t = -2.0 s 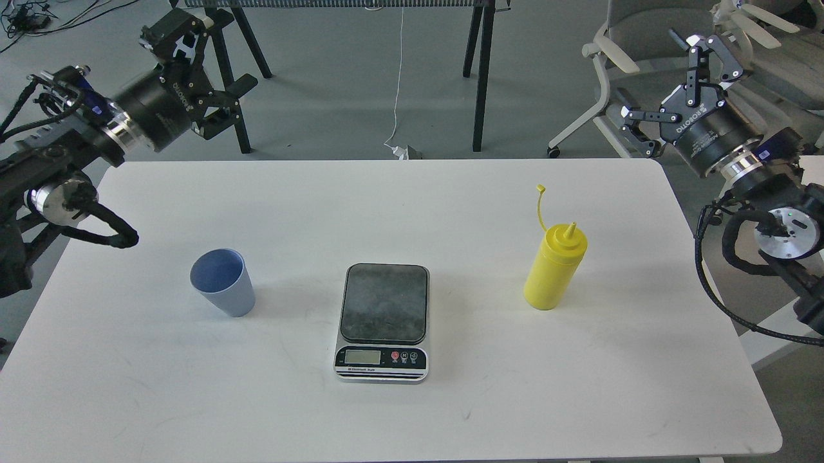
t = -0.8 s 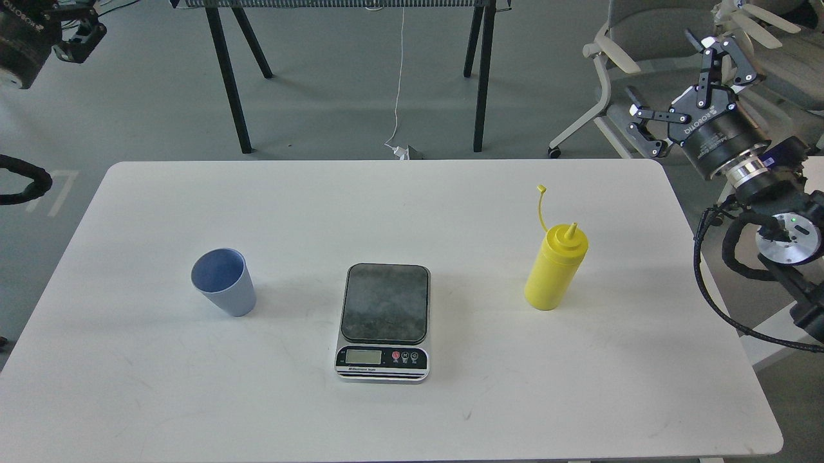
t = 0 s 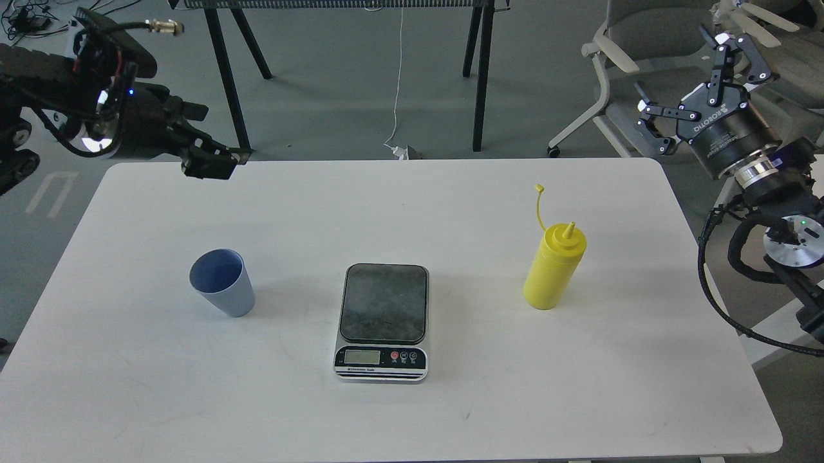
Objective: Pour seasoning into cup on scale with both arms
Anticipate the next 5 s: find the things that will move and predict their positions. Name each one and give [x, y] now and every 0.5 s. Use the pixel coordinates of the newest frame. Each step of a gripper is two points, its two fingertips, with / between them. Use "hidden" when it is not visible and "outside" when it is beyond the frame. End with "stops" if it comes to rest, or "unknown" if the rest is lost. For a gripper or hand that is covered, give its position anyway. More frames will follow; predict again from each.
blue ribbed cup: [223, 282] [223, 282] [223, 282] [223, 282] [222, 282] [218, 283] [209, 281] [220, 275] [244, 216] [356, 226] [367, 259]
robot's left gripper: [246, 165]/[208, 123] [250, 241]/[221, 200] [241, 257]/[211, 220] [219, 270]/[189, 234] [221, 271]/[195, 240] [205, 277]/[186, 254] [207, 263]/[201, 256] [208, 261]/[207, 260] [237, 198]/[235, 197] [368, 198]/[367, 197] [358, 244]/[357, 242]
robot's right gripper: [704, 25]/[643, 77] [705, 37]/[644, 88] [707, 48]/[646, 97] [709, 53]/[648, 101] [714, 60]/[652, 107] [712, 65]/[651, 112] [713, 69]/[652, 115] [712, 70]/[652, 116] [711, 70]/[651, 116] [715, 72]/[654, 117] [709, 78]/[649, 122]

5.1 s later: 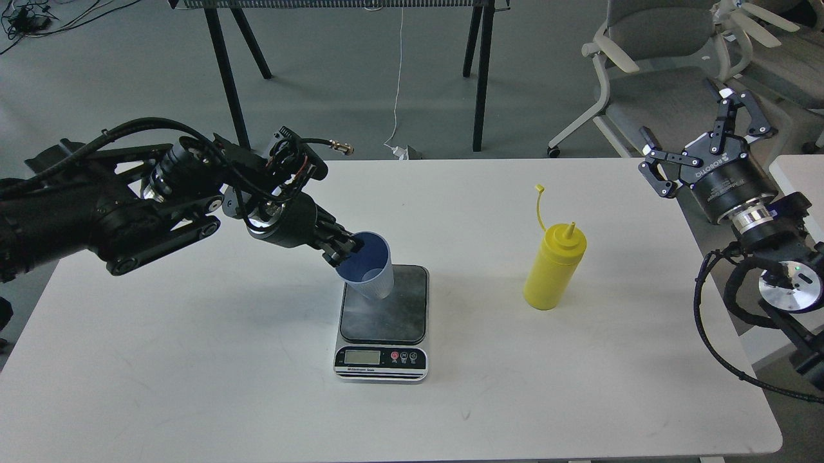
robot's left gripper: [359, 246]/[357, 244] [366, 256]/[361, 250] [381, 250]/[359, 223] [366, 108]/[329, 103] [327, 71]/[292, 79] [333, 102]/[299, 110] [333, 116]/[299, 123] [328, 127]/[295, 135] [324, 137]/[292, 146] [322, 145]/[290, 154] [320, 153]/[288, 162]
robot's right gripper: [709, 79]/[649, 123] [710, 81]/[650, 124] [709, 80]/[649, 124] [754, 24]/[679, 72] outside/[783, 142] [763, 280]/[700, 287] [652, 299]/[600, 312] [609, 291]/[561, 306] [592, 282]/[544, 298] [582, 264]/[534, 280] [572, 244]/[524, 261]

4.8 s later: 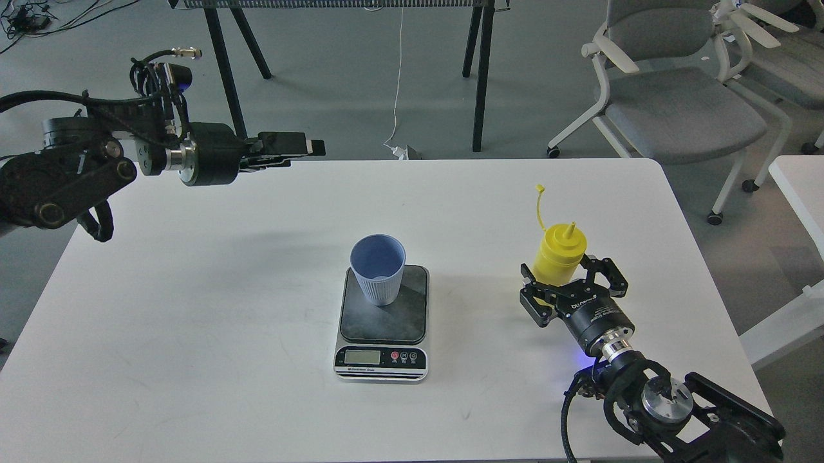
yellow squeeze bottle: [555, 265] [554, 247] [553, 230] [556, 142] [478, 57] [425, 90] [394, 112] [384, 123] [383, 130] hidden hidden
robot's left gripper: [321, 150]/[289, 158] [314, 152]/[283, 162] [318, 160]/[287, 169] [315, 162]/[284, 171] [312, 162]/[281, 172] [303, 161]/[271, 172] [301, 165]/[268, 176] [290, 166]/[257, 177] [282, 163]/[248, 175] stops
robot's right gripper: [576, 248]/[528, 264] [555, 238]/[520, 250] [549, 219]/[546, 220] [548, 126]/[547, 127] [449, 22]/[448, 24] [389, 97]/[389, 98] [365, 118]/[367, 119] [356, 133]/[357, 134] [356, 134]/[358, 134] [357, 121]/[358, 121] outside

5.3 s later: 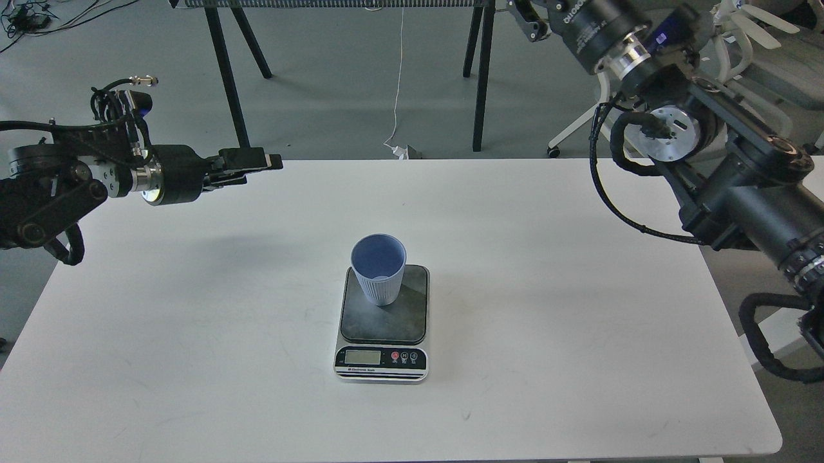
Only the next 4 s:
yellow squeeze bottle: hidden [599, 87] [585, 204] [570, 282] [561, 294] stops
robot's right gripper: outside [618, 140]/[617, 140] [573, 230]/[571, 230] [569, 259]/[549, 262] [594, 276]/[542, 287] [635, 334]/[578, 351] [783, 288]/[708, 306] [749, 100]/[674, 131] [665, 48]/[600, 84]

